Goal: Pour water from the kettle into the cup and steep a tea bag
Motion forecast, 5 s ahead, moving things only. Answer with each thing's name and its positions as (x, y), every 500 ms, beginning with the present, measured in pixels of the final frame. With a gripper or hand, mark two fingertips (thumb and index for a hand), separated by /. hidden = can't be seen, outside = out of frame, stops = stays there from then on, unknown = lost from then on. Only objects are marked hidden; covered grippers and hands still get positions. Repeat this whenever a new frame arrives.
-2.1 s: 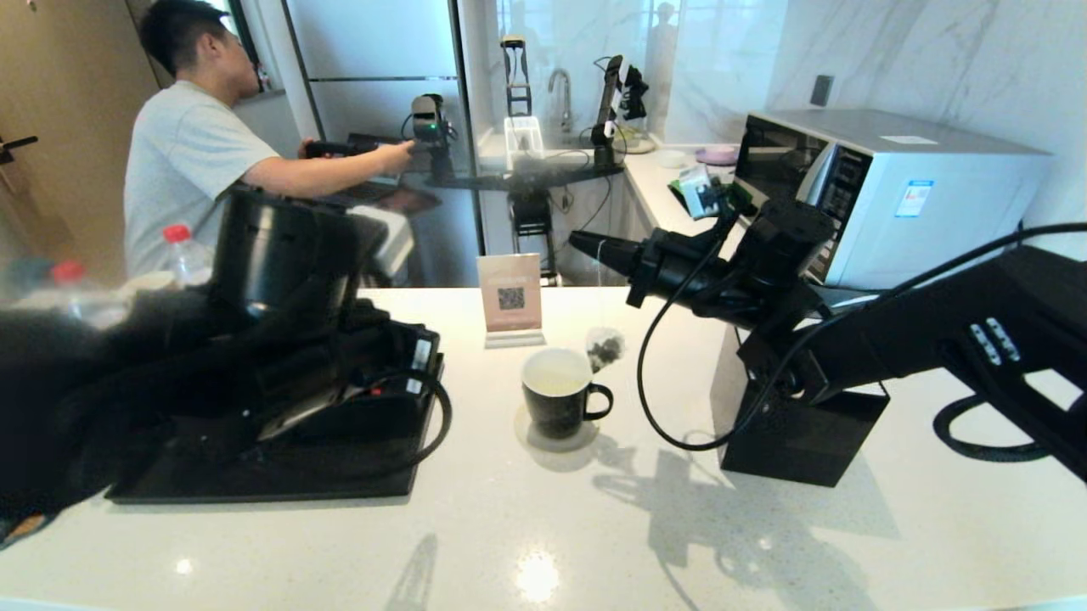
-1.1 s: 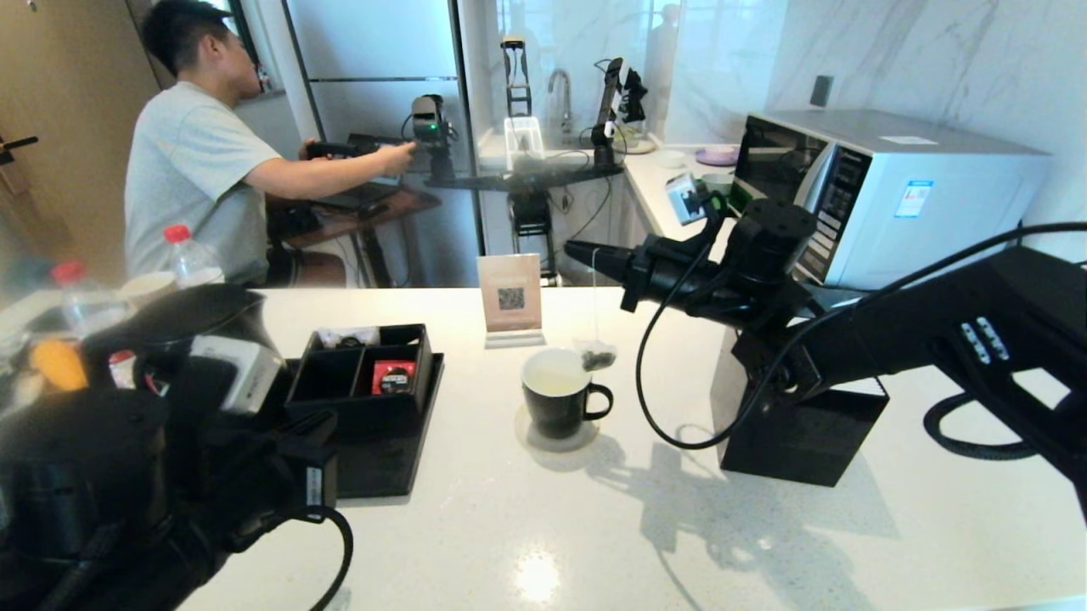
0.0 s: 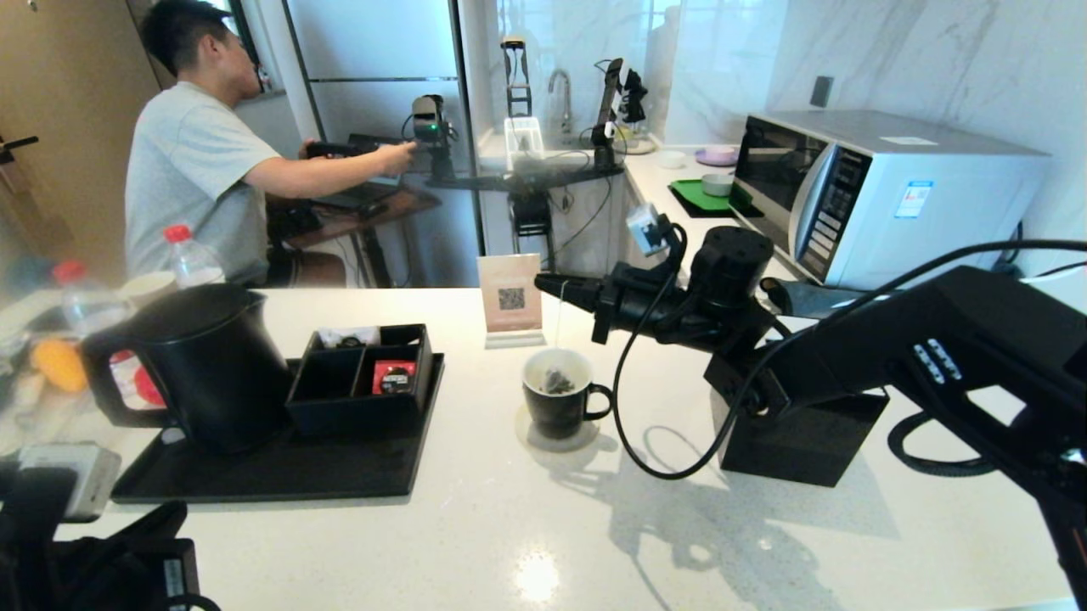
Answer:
tea bag: (557, 380) (560, 387) (560, 389) (560, 389) (560, 389) (560, 389) (560, 390) (560, 392) (568, 382) (579, 368) (571, 347)
hand on the right: (416, 143)/(418, 153) (410, 137)/(412, 147) (394, 134)/(402, 140) (379, 135)/(392, 139) stops
hand on the left: (309, 143)/(304, 148) (306, 140)/(301, 145) (309, 144)/(313, 147) (306, 132)/(316, 131) (288, 109)/(296, 102) (277, 103)/(284, 92) stops
robot's left gripper: (176, 509)/(179, 509) (142, 514)/(145, 514) (94, 572)/(97, 572) outside outside outside outside outside outside stops
robot's right gripper: (534, 276)/(535, 275) (530, 292)/(531, 291) (530, 295)/(531, 294) (530, 295)/(531, 294) (531, 293)/(533, 292) (535, 292)/(535, 291) (544, 307)/(545, 306) (552, 343)/(553, 342) (547, 309)/(548, 308) (546, 246)/(547, 246) (553, 234)/(554, 233)

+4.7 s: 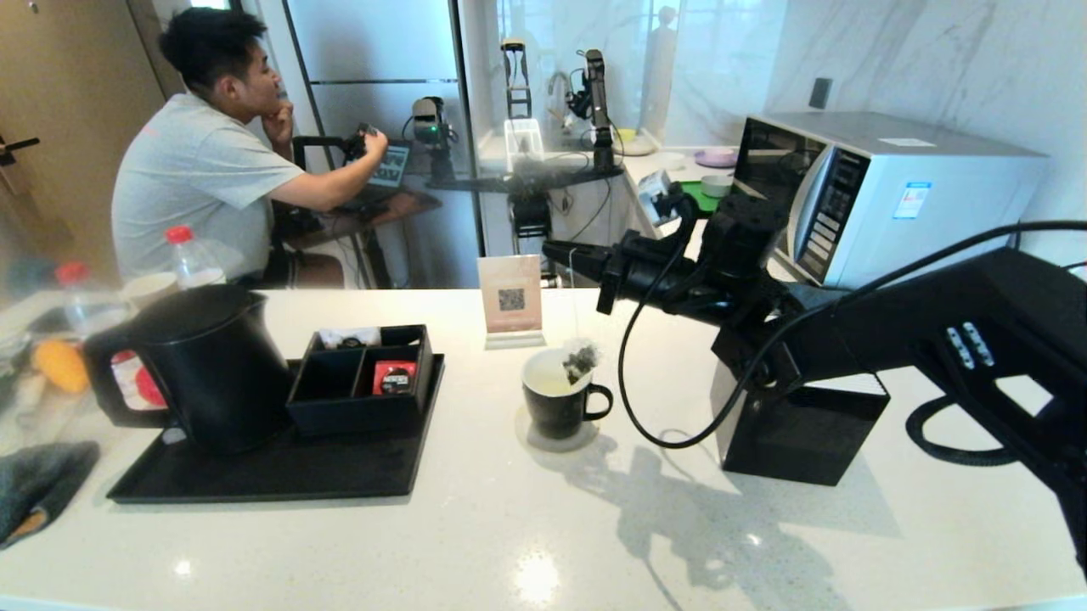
tea bag: (581, 360) (564, 346) (555, 370) (556, 381) (557, 389) (565, 379) (565, 348) (562, 342) (561, 367) (559, 387) hidden
hand on the right: (374, 131)/(387, 137) (374, 131)/(387, 136) (373, 132)/(387, 137) (368, 128)/(382, 132) (366, 128)/(380, 132) (354, 128)/(368, 131) (349, 132)/(353, 145) (353, 145)/(352, 162) (357, 157)/(356, 172) (359, 165)/(357, 179) (361, 172)/(359, 186)
hand on the left: (278, 107)/(285, 97) (278, 107)/(285, 97) (275, 107)/(283, 97) (273, 107)/(282, 97) (266, 104)/(275, 95) (256, 125)/(268, 120) (252, 143)/(266, 140) (252, 146)/(267, 143) (258, 146)/(273, 144) (264, 146)/(279, 144) (267, 147)/(282, 145)
robot's right gripper: (546, 240)/(548, 240) (557, 239)/(558, 239) (550, 273)/(552, 272) (562, 315)/(564, 314) (560, 326)/(562, 325) (561, 293)/(562, 292) (554, 231)/(555, 230) (553, 231)/(555, 231) (552, 265)/(554, 265) (546, 330)/(548, 330) (549, 323)/(551, 323)

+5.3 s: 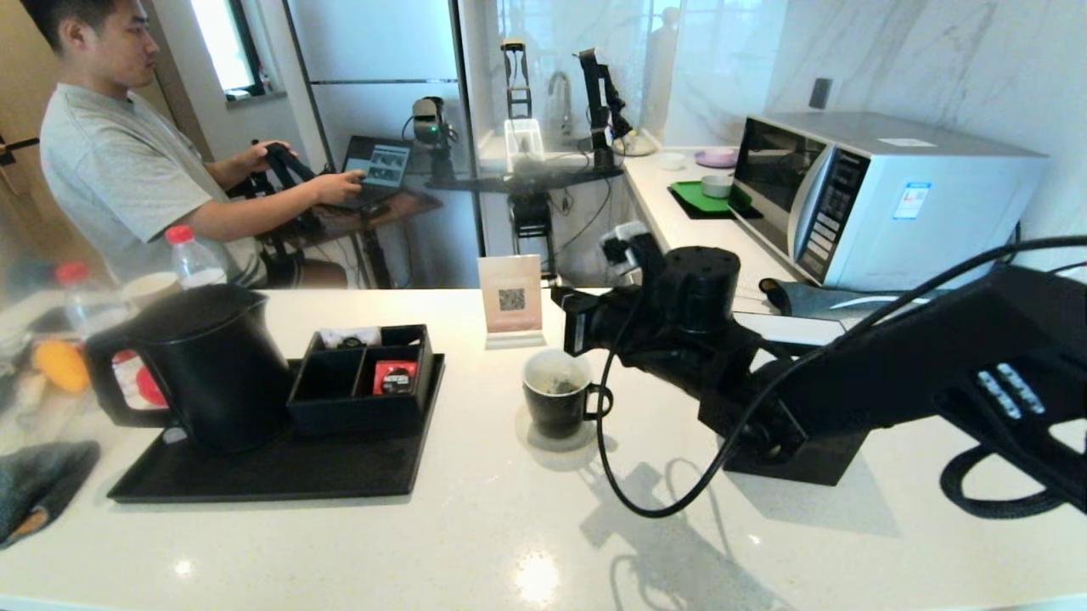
tea bag: (560, 382) (569, 371) (584, 362) (593, 356) (596, 357) (628, 345) (697, 307) (741, 299) (763, 328) (775, 345) (798, 347)
hand on the right: (362, 173)/(360, 187) (363, 173)/(360, 187) (363, 171)/(359, 185) (361, 161)/(359, 176) (361, 141)/(365, 152) (373, 129)/(381, 128) (388, 131)/(395, 137) (400, 133)/(404, 144) (407, 137)/(408, 148) stops
hand on the left: (267, 149)/(282, 146) (268, 149)/(284, 146) (268, 149)/(284, 146) (268, 148)/(284, 145) (268, 146)/(285, 141) (269, 144)/(285, 138) (286, 143)/(302, 139) (299, 143)/(314, 139) stops
robot's right gripper: (558, 291)/(560, 290) (585, 270)/(587, 270) (591, 258)/(593, 258) (595, 252)/(597, 251) (599, 262)/(601, 262) (624, 226)/(626, 226) (703, 177)/(705, 177) (766, 170)/(768, 171) (810, 199)/(812, 200) (824, 251)/(826, 251) (854, 235)/(856, 235)

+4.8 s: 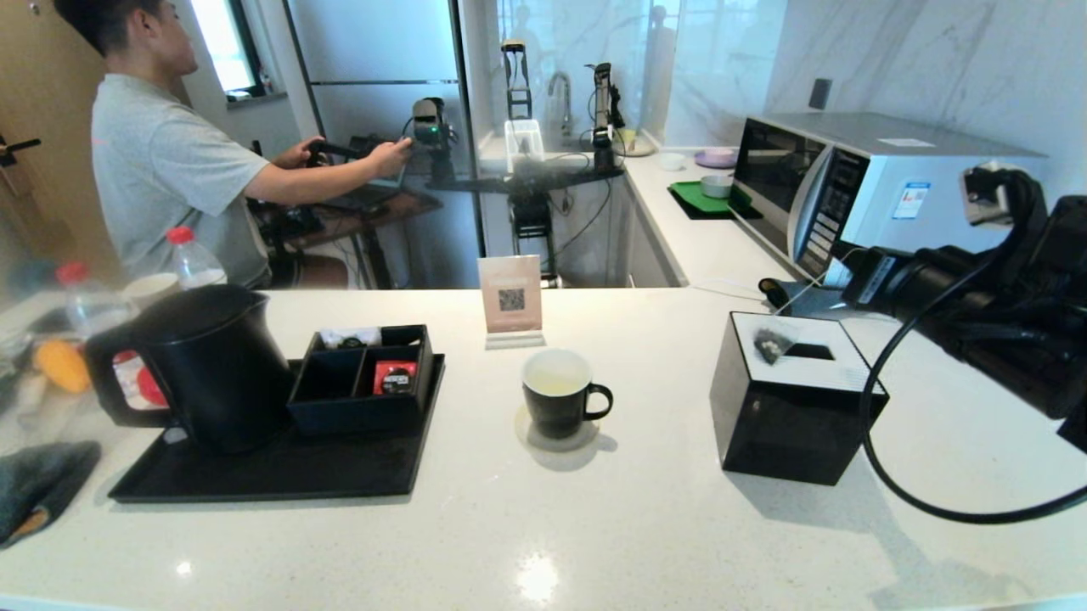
tea bag: (773, 345) (817, 347) (817, 347) (810, 348) hidden hidden hidden hidden hidden hidden hidden
hand on the right: (409, 141)/(411, 151) (387, 142)/(398, 146) (367, 134)/(382, 142) (359, 127)/(377, 139) (356, 122)/(376, 132) (356, 119)/(377, 130) (358, 119)/(377, 129) (355, 118)/(375, 126) stops
hand on the left: (309, 144)/(324, 139) (290, 143)/(305, 139) (274, 145)/(287, 138) (268, 146)/(282, 139) outside outside outside (285, 199)/(296, 204) (285, 199)/(296, 204) (285, 199)/(296, 204) outside
robot's right gripper: (838, 249)/(840, 250) (866, 226)/(868, 226) (855, 239)/(857, 239) (818, 261)/(820, 262) (813, 300)/(815, 300) (805, 308)/(807, 309) (788, 310)/(816, 314) (804, 319)/(863, 327) (847, 315)/(926, 319) (872, 342)/(962, 337) (885, 364)/(979, 359)

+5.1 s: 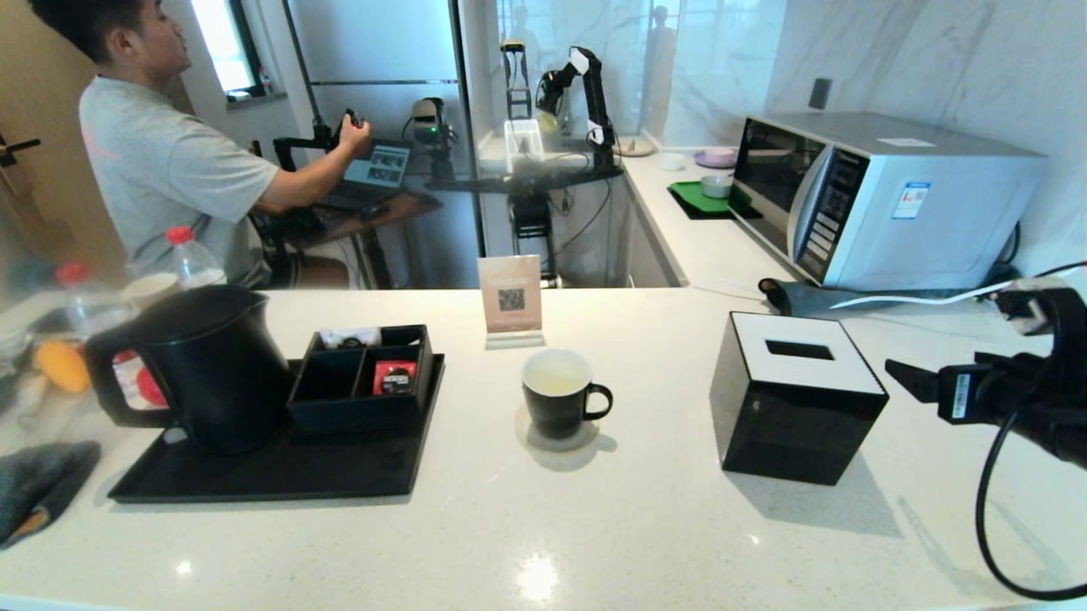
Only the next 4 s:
hand on the right: (346, 115)/(369, 124) (369, 127)/(386, 140) (376, 134)/(389, 146) (380, 146)/(393, 161) (378, 147)/(392, 163) (377, 146)/(387, 164) (372, 123)/(385, 137) (378, 119)/(391, 128) (389, 122)/(399, 132)
robot's right gripper: (887, 366)/(980, 362) (930, 387)/(1022, 388) (1020, 384)/(1037, 385) outside outside outside outside stops

